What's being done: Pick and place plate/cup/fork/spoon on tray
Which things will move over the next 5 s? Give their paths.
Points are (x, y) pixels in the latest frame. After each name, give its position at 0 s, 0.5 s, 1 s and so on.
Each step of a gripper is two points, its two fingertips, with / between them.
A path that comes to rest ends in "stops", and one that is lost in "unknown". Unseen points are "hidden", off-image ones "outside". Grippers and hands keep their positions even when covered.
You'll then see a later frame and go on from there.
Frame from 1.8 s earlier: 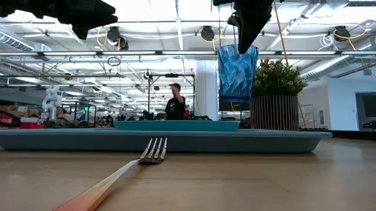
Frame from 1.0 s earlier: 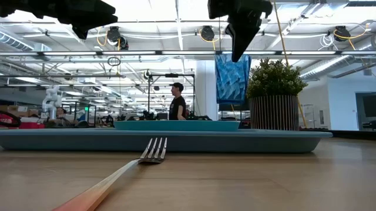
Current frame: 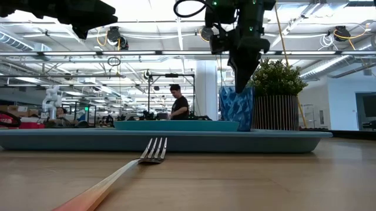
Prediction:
robot's right gripper: (239, 94)/(239, 94) (237, 98)/(237, 98) (238, 95)/(237, 96) (229, 57)/(228, 60) (218, 93)/(215, 93) (215, 121)/(212, 118) (209, 124)/(206, 121) (207, 123)/(205, 120) (200, 120)/(198, 118) (206, 133)/(204, 131) (208, 134)/(207, 133)

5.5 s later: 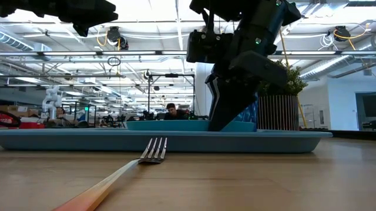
robot's left gripper: (118, 16)/(116, 8) (118, 16)/(116, 8) (118, 16)/(116, 8) (118, 16)/(116, 8) (118, 16)/(116, 8) (118, 16)/(116, 9) (118, 19)/(115, 12) (118, 19)/(115, 12) (116, 28)/(113, 21) (118, 30)/(116, 20) outside
robot's right gripper: (211, 134)/(210, 134) (213, 134)/(213, 134) (218, 135)/(217, 135) (222, 135)/(220, 135) (226, 136)/(225, 136) (226, 136)/(225, 136) (229, 135)/(224, 133) (222, 98)/(216, 99) (203, 56)/(200, 56) outside outside

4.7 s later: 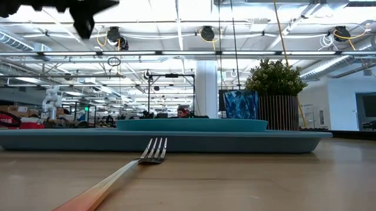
fork with orange and white handle: (116, 176) (116, 176) (116, 176) (116, 176) (116, 176) (116, 176) (116, 176) (116, 176) (120, 176) (137, 176) (126, 176)
robot's left gripper: (119, 1)/outside outside (119, 18)/(120, 7) (109, 3)/outside (114, 31)/(128, 17) (140, 27)/(153, 13) (146, 82)/(163, 72) (109, 115)/(128, 107) (124, 117)/(142, 108) (134, 161)/(154, 151) (106, 172)/(126, 165)
robot's right gripper: outside outside (224, 6)/(225, 8) (223, 4)/(225, 7) (235, 18)/(239, 18) (254, 33)/(257, 34) (266, 49)/(269, 51) stops

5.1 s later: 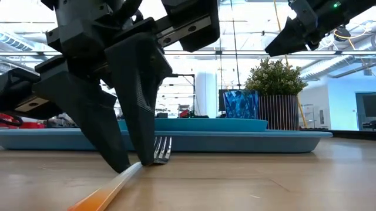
fork with orange and white handle: (124, 176) (68, 175) (48, 136) (48, 79) (73, 81) (105, 100) (106, 116) hidden hidden hidden hidden
robot's left gripper: (101, 179)/(120, 173) (39, 202)/(42, 202) (7, 154)/(9, 154) (42, 71)/(44, 71) (98, 81)/(99, 81) (112, 97)/(113, 97) (113, 118)/(113, 118) (110, 135)/(110, 134) (112, 135)/(115, 134) (114, 129)/(117, 128) (111, 92)/(114, 91)

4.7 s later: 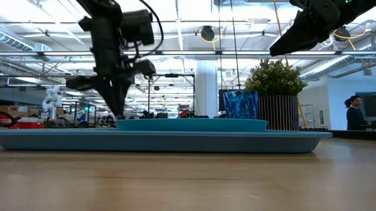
robot's left gripper: (117, 115)/(120, 115) (98, 80)/(101, 79) outside (44, 16)/(48, 11) outside outside outside outside outside outside outside
robot's right gripper: (271, 49)/(271, 53) (271, 50)/(272, 54) (271, 49)/(272, 53) (271, 49)/(272, 53) (271, 50)/(272, 53) (273, 56)/(273, 59) (270, 52)/(271, 56) (261, 19)/(262, 25) (266, 13)/(268, 18) stops

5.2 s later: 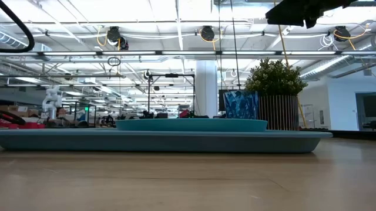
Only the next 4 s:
spoon with wooden handle: hidden hidden hidden hidden hidden hidden hidden (18, 97) (55, 104)
robot's left gripper: outside outside outside outside outside outside outside outside (76, 100)/(76, 100)

